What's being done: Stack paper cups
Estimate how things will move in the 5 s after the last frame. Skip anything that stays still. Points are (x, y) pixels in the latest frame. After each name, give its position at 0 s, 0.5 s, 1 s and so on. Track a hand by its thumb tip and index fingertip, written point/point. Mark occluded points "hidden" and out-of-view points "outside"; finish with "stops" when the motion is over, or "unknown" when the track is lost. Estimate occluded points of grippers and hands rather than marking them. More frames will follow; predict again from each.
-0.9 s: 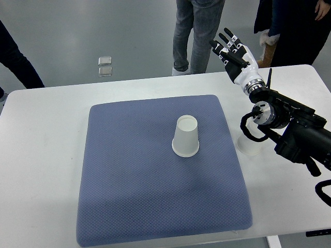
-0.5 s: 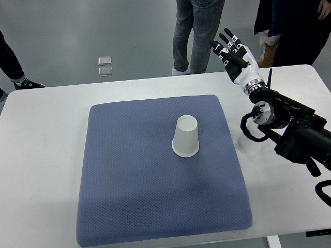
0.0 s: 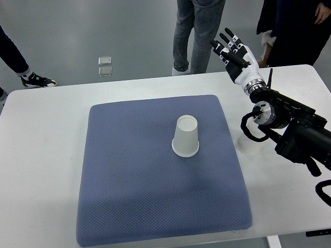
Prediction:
five-fingered robot hand: (211, 42)/(226, 28) (214, 38)/(229, 25) (226, 18)/(242, 9) (228, 21)/(233, 2) (233, 66)/(208, 25) (248, 107)/(210, 80) (255, 125)/(218, 103) (261, 139)/(226, 122) (261, 140)/(228, 125) (261, 142)/(231, 127) (261, 137)/(233, 124)

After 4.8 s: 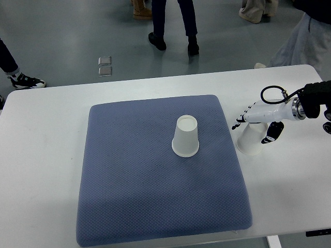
white paper cup: (252, 137) (251, 123) (250, 109) (232, 104) (205, 103) (194, 106) (192, 111) (190, 117) (187, 125) (186, 134) (186, 134)
five-fingered robot hand: (262, 143)/(232, 129) (259, 128)/(235, 117) (257, 113)/(238, 105) (240, 106)/(221, 100) (213, 104)/(193, 101) (202, 107)/(182, 104) (200, 112)/(180, 109) (201, 117)/(174, 110) (204, 118)/(166, 104) (206, 98)/(172, 82) (209, 39)/(204, 32)

